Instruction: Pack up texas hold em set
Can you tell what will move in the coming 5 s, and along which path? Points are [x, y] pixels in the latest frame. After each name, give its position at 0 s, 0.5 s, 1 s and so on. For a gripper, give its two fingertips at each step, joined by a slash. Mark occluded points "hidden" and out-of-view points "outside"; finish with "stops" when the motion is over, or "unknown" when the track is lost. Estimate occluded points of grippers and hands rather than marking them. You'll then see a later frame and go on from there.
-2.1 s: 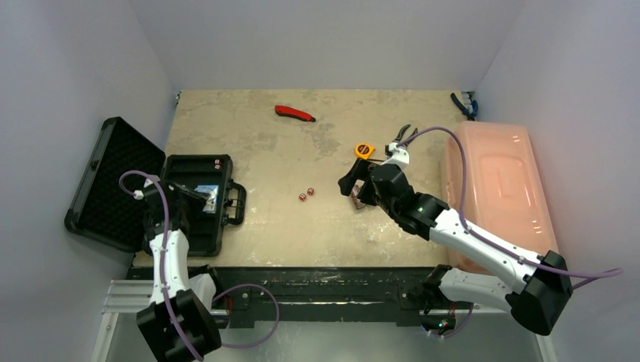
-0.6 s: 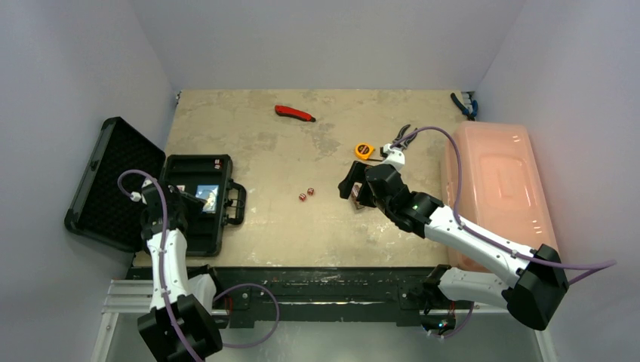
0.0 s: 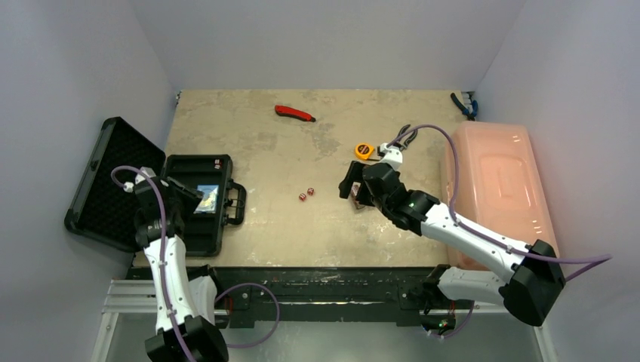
robot's left gripper: [197, 201]/[201, 194] [202, 200]/[218, 187] [227, 200]/[249, 190] [251, 200]/[274, 197] [275, 198]/[298, 203] [290, 208]/[312, 216] [308, 212]/[327, 222] [303, 201]/[319, 208] [298, 199]/[310, 204] stops
robot's right gripper: [341, 185]/[368, 190] [339, 183]/[367, 188] [340, 180]/[367, 185] [350, 177]/[379, 181] [356, 178]/[385, 181] [369, 172]/[398, 179] [374, 172]/[403, 180] [374, 173]/[403, 181] [372, 174]/[401, 182] stops

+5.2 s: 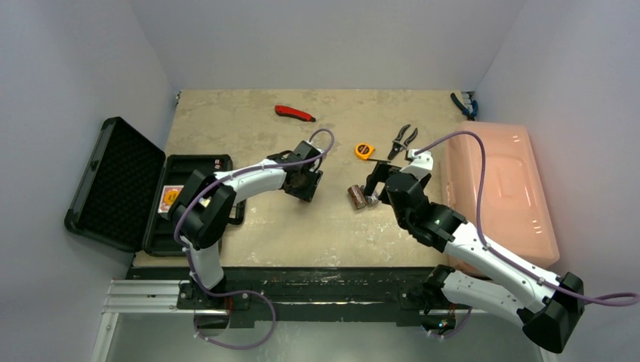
robot's left gripper: [302, 196]/[310, 199] [303, 197]/[309, 199] [304, 197]/[308, 198] [300, 196]/[303, 197] [286, 181]/[289, 182] [248, 170]/[252, 170] [224, 170]/[227, 169] [212, 173]/[216, 171] [216, 179]/[220, 177] stops
robot's right gripper: [369, 176]/[397, 183] [367, 176]/[395, 183] [364, 178]/[393, 183] [363, 179]/[392, 184] [359, 178]/[388, 184] [356, 185]/[383, 193] stops

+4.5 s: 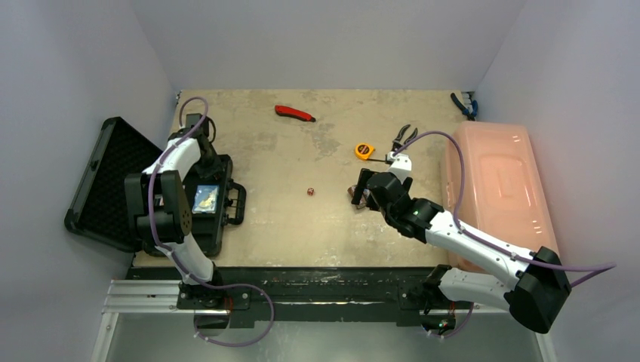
robot's left gripper: [217, 179]/[220, 178] [217, 180]/[221, 178] [218, 182]/[227, 177] [219, 178]/[230, 172] [221, 171]/[232, 165] [222, 175]/[235, 172] [250, 182]/[273, 181] [281, 179]/[303, 183] [295, 180]/[316, 185] [299, 186]/[317, 191] [301, 189]/[316, 193]
robot's right gripper: [356, 190]/[384, 195] [356, 189]/[384, 194] [356, 189]/[384, 194] [356, 189]/[384, 194] [355, 190]/[384, 194] [337, 189]/[366, 187] [334, 185]/[362, 182] [347, 187]/[376, 186] [359, 184]/[388, 187] stops

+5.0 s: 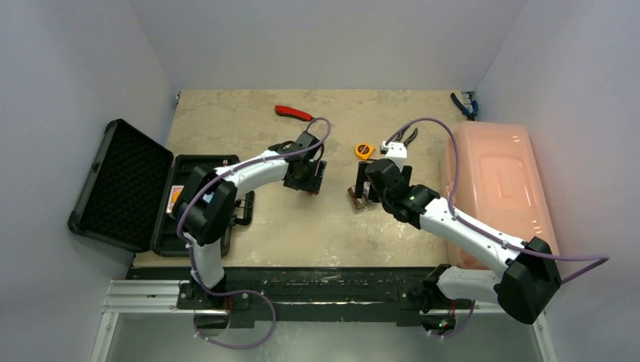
robot's left gripper: [301, 189]/[317, 193] [304, 192]/[316, 194] [311, 189]/[317, 190] [312, 190]/[316, 190] [313, 191]/[315, 192] [311, 188]/[314, 189] [286, 165]/[289, 165] [247, 161]/[250, 161] [226, 164]/[229, 164] [224, 174]/[227, 174] [226, 179]/[228, 178]

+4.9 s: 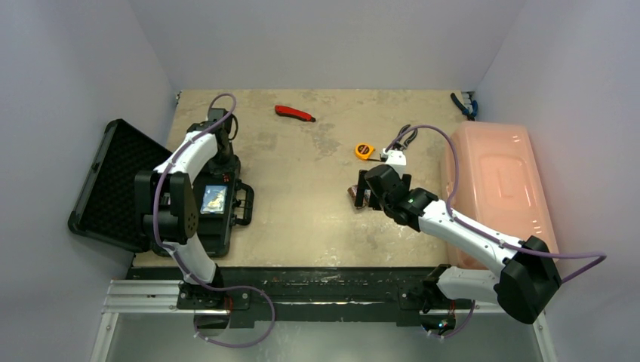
robot's left gripper: [226, 179]/[228, 178] [225, 179]/[229, 178] [223, 179]/[231, 177] [219, 176]/[238, 171] [212, 174]/[237, 169] [210, 190]/[236, 186] [211, 187]/[236, 184] [214, 185]/[239, 183] [215, 185]/[239, 183] [217, 186]/[241, 183] [223, 182]/[247, 181]
robot's right gripper: [360, 195]/[388, 197] [360, 195]/[388, 198] [360, 195]/[388, 198] [360, 195]/[389, 197] [354, 196]/[382, 197] [344, 190]/[370, 188] [336, 194]/[357, 188] [343, 195]/[361, 190] [350, 203]/[366, 198] [353, 203]/[364, 200] [344, 199]/[355, 196]

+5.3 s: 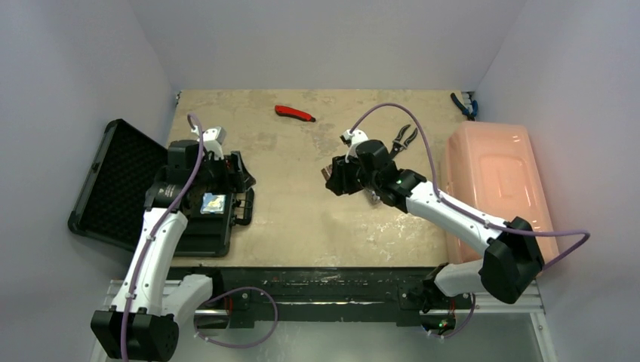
brown poker chip stack: [328, 175] [308, 174] [295, 168] [283, 167] [277, 169] [273, 168] [271, 168] stops
robot's left gripper: [234, 181]/[254, 180] [253, 176]/[268, 176] [264, 167]/[272, 169] [266, 159]/[270, 169] [266, 158]/[268, 169] [269, 161]/[271, 169] [269, 165]/[271, 171] [269, 164]/[271, 172] [271, 166]/[273, 171] stops
robot's right gripper: [327, 184]/[337, 181] [306, 186]/[314, 181] [293, 179]/[299, 174] [284, 179]/[285, 173] [278, 183]/[278, 177] [276, 184]/[275, 177] [274, 185]/[273, 178] [272, 186]/[272, 178] [270, 185]/[270, 178] [269, 186]/[270, 179] [268, 184]/[273, 171]

